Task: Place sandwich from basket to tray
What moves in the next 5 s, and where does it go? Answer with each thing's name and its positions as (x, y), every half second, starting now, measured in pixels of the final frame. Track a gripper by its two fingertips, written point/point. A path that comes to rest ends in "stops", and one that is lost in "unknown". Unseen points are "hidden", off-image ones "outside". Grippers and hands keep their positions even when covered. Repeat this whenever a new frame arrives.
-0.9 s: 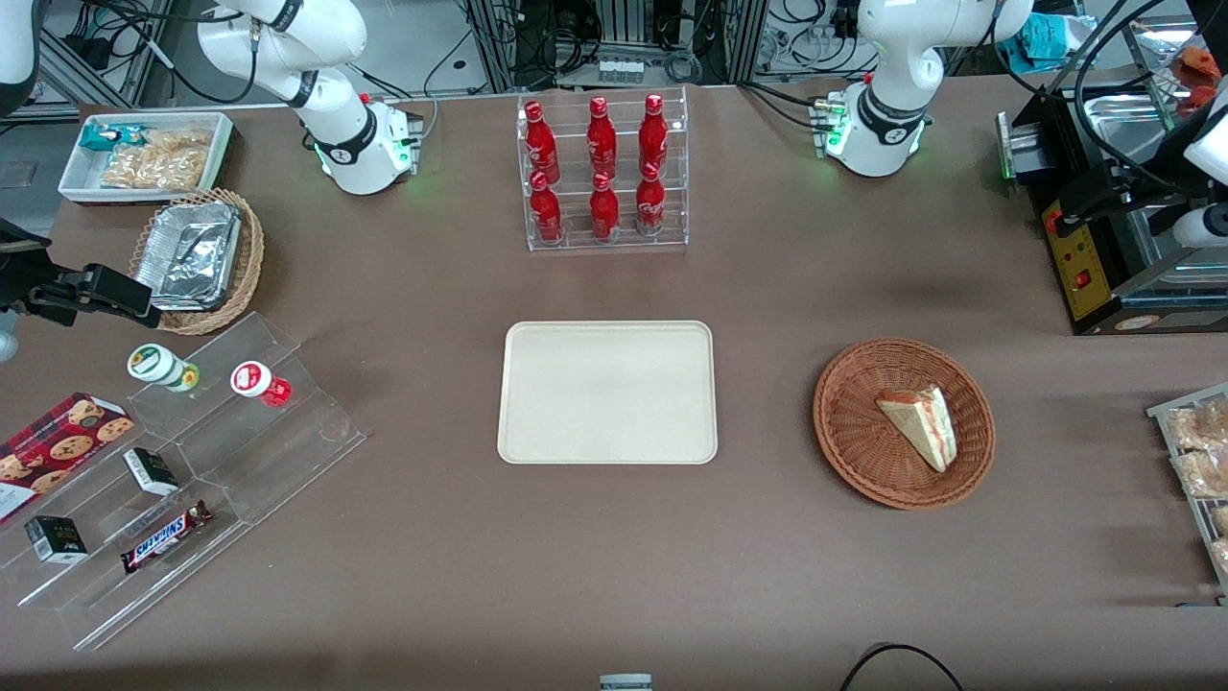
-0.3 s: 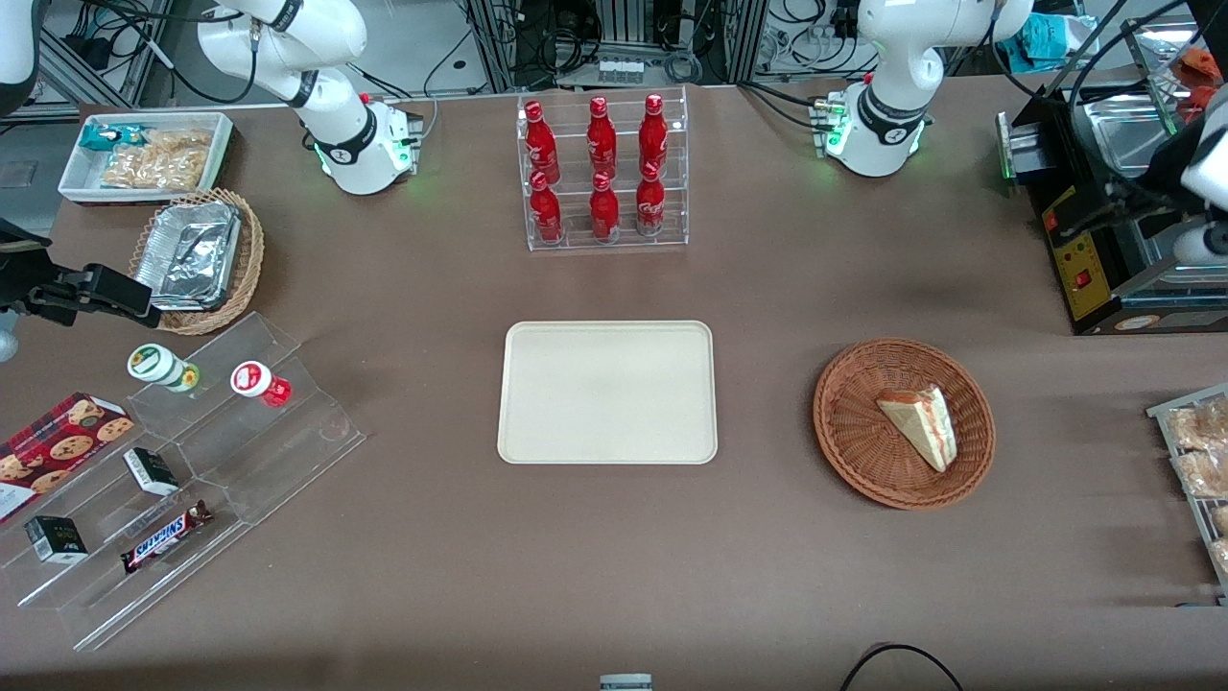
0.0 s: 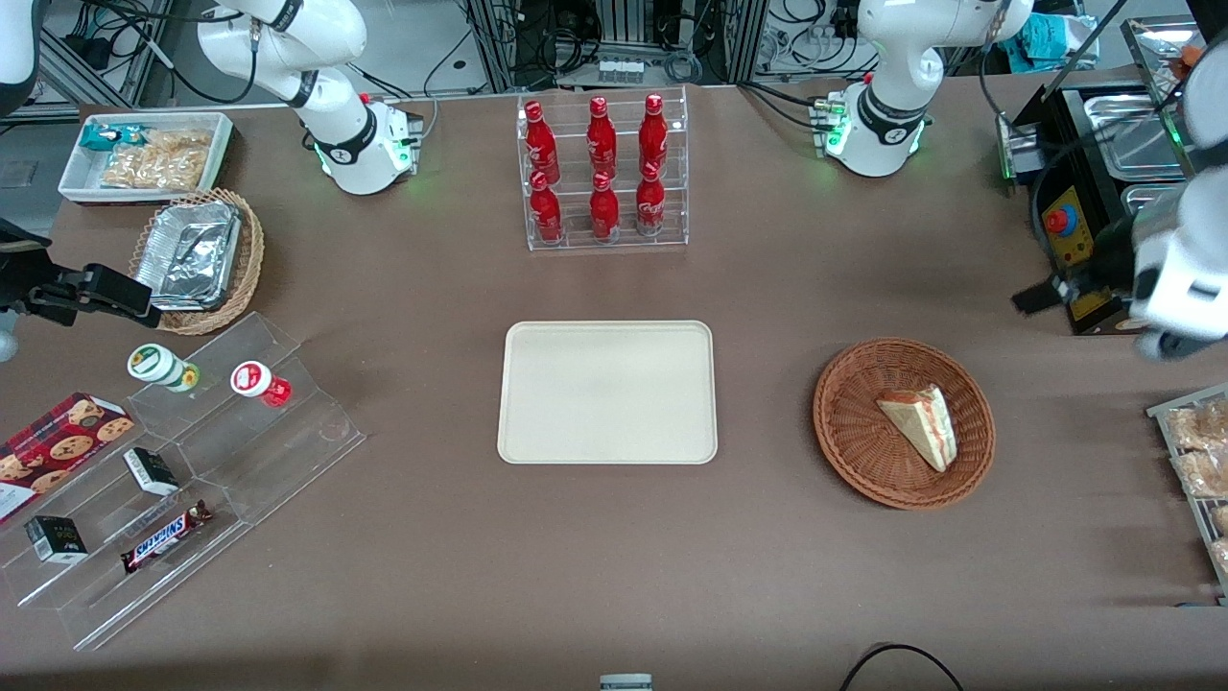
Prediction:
triangular sandwich: (921, 424) (921, 424) (916, 425) (907, 425) (899, 426) (802, 411) (681, 399) (638, 396) (623, 395) (608, 393) (608, 393)
gripper: (1020, 301)/(1085, 269) (953, 394)/(1001, 360) (919, 418)/(962, 386) (906, 420)/(942, 391) (904, 418)/(919, 407) (799, 378)/(814, 373) (657, 363)/(674, 362) (613, 379)/(629, 379) (596, 377)/(624, 377) (645, 380)/(704, 372) (814, 358)/(883, 349)

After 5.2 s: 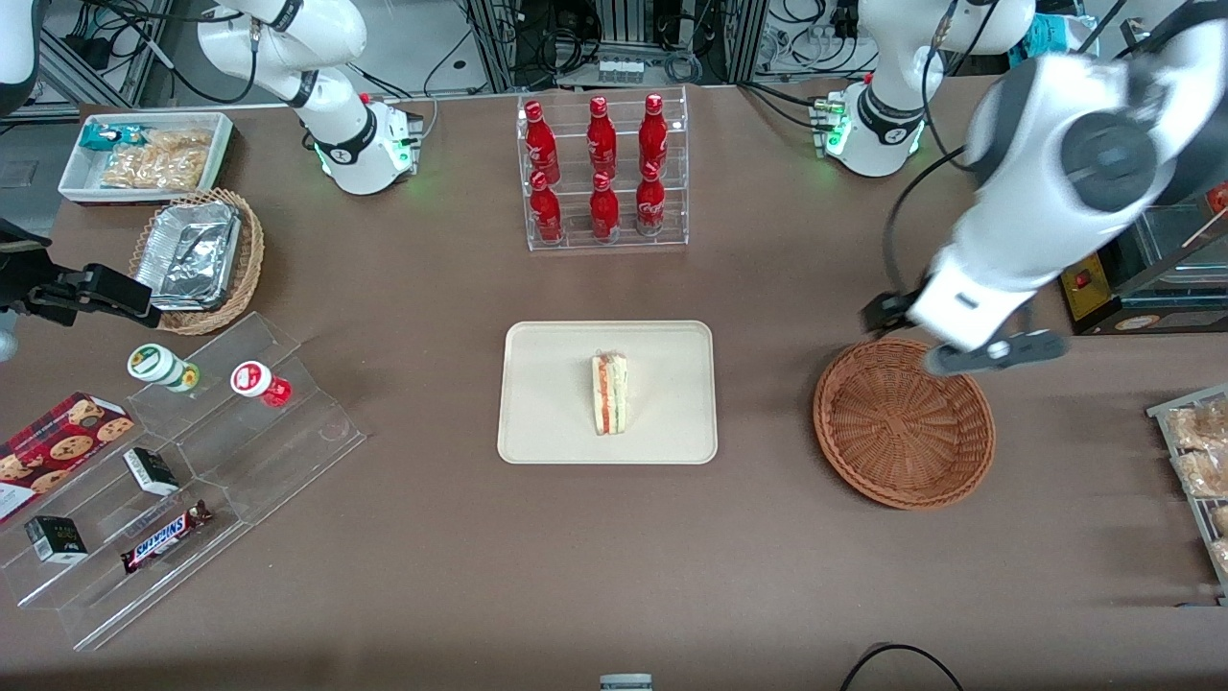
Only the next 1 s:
gripper: (878, 332)/(949, 323) (1029, 275)/(1104, 266) (1042, 271)/(1121, 263)

